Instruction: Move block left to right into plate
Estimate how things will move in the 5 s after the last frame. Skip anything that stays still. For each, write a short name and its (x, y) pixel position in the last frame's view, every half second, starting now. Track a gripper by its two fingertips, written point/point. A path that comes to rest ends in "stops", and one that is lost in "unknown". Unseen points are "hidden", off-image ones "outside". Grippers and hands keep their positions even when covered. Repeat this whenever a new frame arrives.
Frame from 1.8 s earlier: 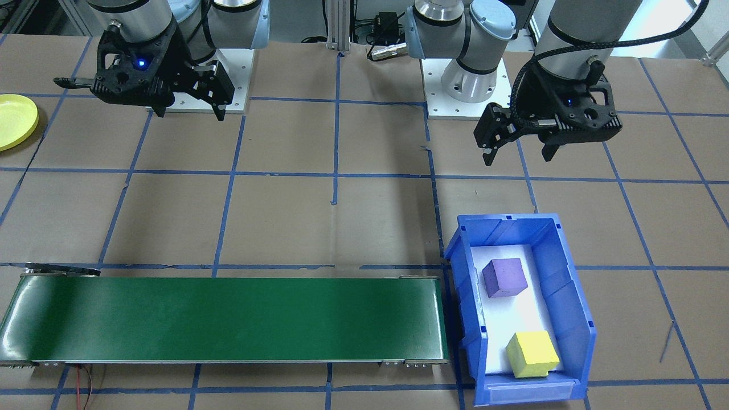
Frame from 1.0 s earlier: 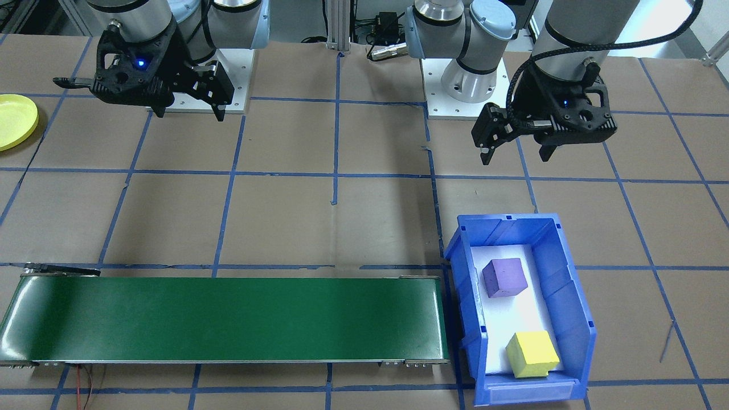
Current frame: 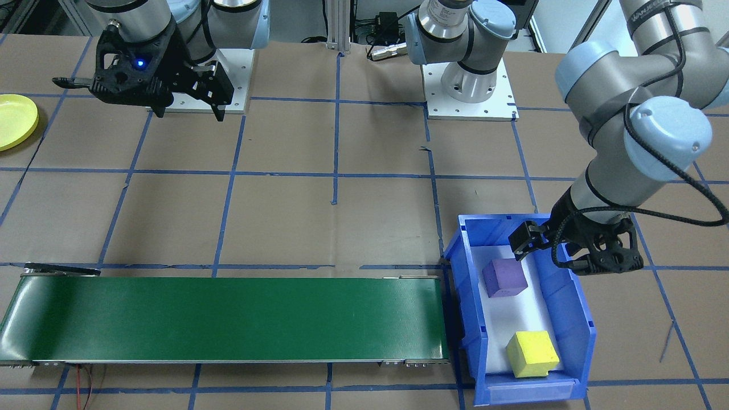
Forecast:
purple block: (505, 277) (505, 277) (505, 277) (505, 277) (514, 278) (522, 280) (482, 290) (443, 299) (420, 307) (406, 312) (392, 318)
robot's left gripper: (567, 252)/(519, 256) (552, 270)/(508, 275) (540, 270)/(498, 274) (520, 274)/(492, 277) (510, 275)/(499, 276) (536, 273)/(523, 274) (521, 266)/(507, 267) (454, 277)/(438, 277) (438, 305)/(407, 305) (446, 304)/(397, 304) (475, 290)/(422, 292)
robot's right gripper: (219, 117)/(164, 114) (219, 117)/(163, 113) (218, 117)/(162, 114) (214, 118)/(159, 115) (210, 119)/(154, 116) (210, 121)/(155, 118) (208, 122)/(152, 118) (207, 121)/(152, 117) (207, 122)/(152, 118) (211, 152)/(158, 150) (215, 222)/(165, 222)

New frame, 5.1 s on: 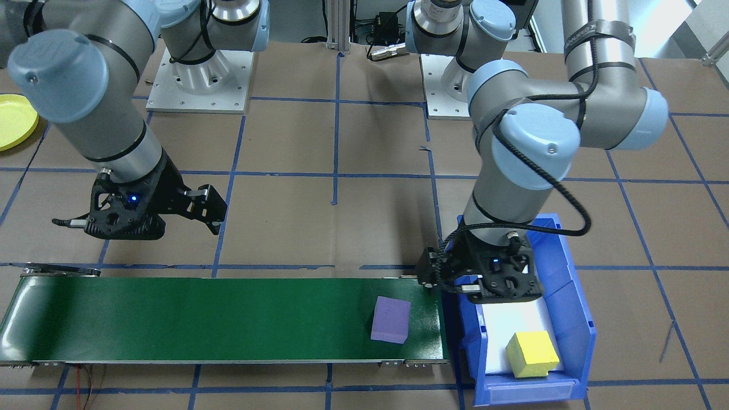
purple block: (391, 319) (372, 319) (353, 319) (334, 319) (315, 319) (297, 319) (279, 320) (259, 321) (240, 321) (220, 322) (198, 323)
yellow block: (532, 353) (532, 353) (532, 353) (532, 353) (532, 355) (536, 353) (535, 344) (493, 321) (451, 298) (426, 291) (414, 299)
robot's left gripper: (484, 290)/(431, 292) (550, 298)/(501, 308) (568, 327)/(521, 337) (563, 346)/(518, 354) (551, 354)/(515, 358) (541, 356)/(524, 357) (561, 338)/(541, 339) (542, 293)/(522, 295) (471, 280)/(451, 281) (434, 290)/(415, 291) (424, 299)/(405, 299)
robot's right gripper: (217, 230)/(166, 229) (222, 286)/(172, 285) (237, 301)/(189, 301) (244, 316)/(198, 317) (244, 318)/(198, 319) (244, 318)/(198, 318) (244, 318)/(199, 316) (244, 319)/(200, 315) (244, 318)/(200, 315) (243, 320)/(201, 316) (216, 322)/(207, 322)

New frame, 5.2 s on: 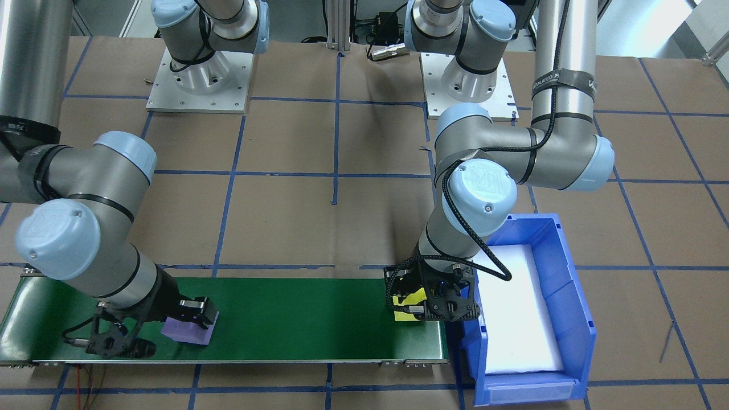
purple block: (189, 323) (85, 270) hidden hidden hidden hidden hidden hidden hidden hidden hidden
yellow block: (410, 302) (406, 305) (390, 304) (373, 303) (355, 303) (337, 303) (319, 303) (301, 304) (283, 304) (265, 304) (246, 304)
robot's left gripper: (426, 299)/(401, 300) (437, 298)/(391, 299) (449, 274)/(398, 274) (510, 215)/(456, 219) (553, 142)/(496, 146) (550, 136)/(494, 140) (555, 130)/(498, 133) (553, 130)/(497, 132) stops
robot's right gripper: (202, 323)/(193, 323) (112, 282)/(101, 282) outside outside outside outside outside (26, 210)/outside (130, 242)/(83, 240) (207, 257)/(163, 254) (214, 274)/(170, 269)

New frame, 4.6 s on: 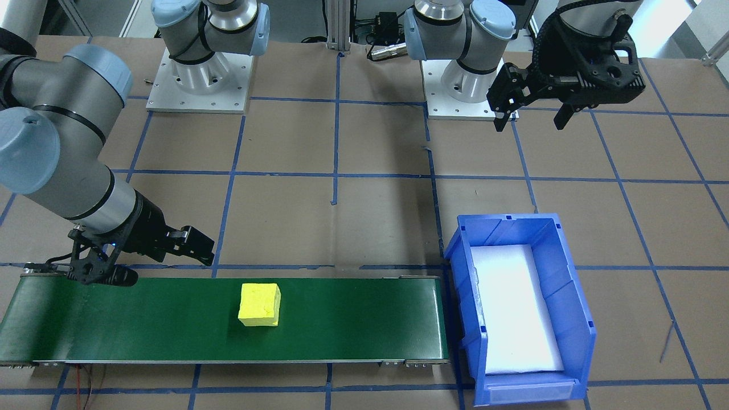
yellow block: (260, 304) (241, 305) (222, 305) (196, 302) (147, 290) (99, 278) hidden hidden hidden hidden hidden
robot's right gripper: (210, 261)/(166, 257) (216, 278)/(173, 272) (223, 283)/(182, 277) (225, 294)/(185, 287) (197, 303)/(192, 303) (133, 287)/(128, 287) outside outside outside outside outside

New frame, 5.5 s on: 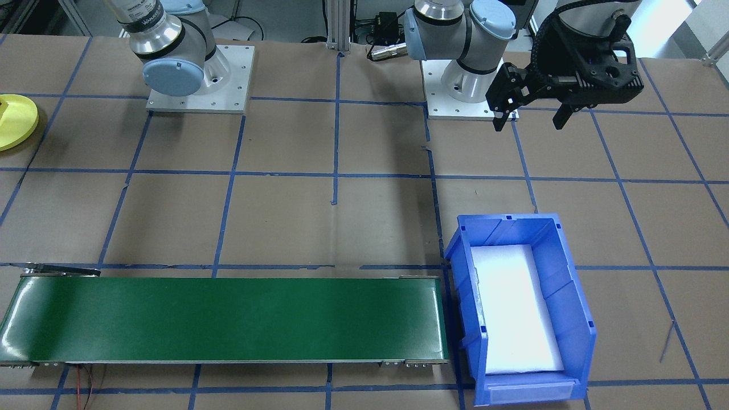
robot's right gripper: outside (3, 114)/outside outside outside (71, 216)/(21, 218) (132, 210)/(79, 212) (160, 177)/(103, 181) (197, 150)/(139, 157) (219, 152)/(162, 158) stops

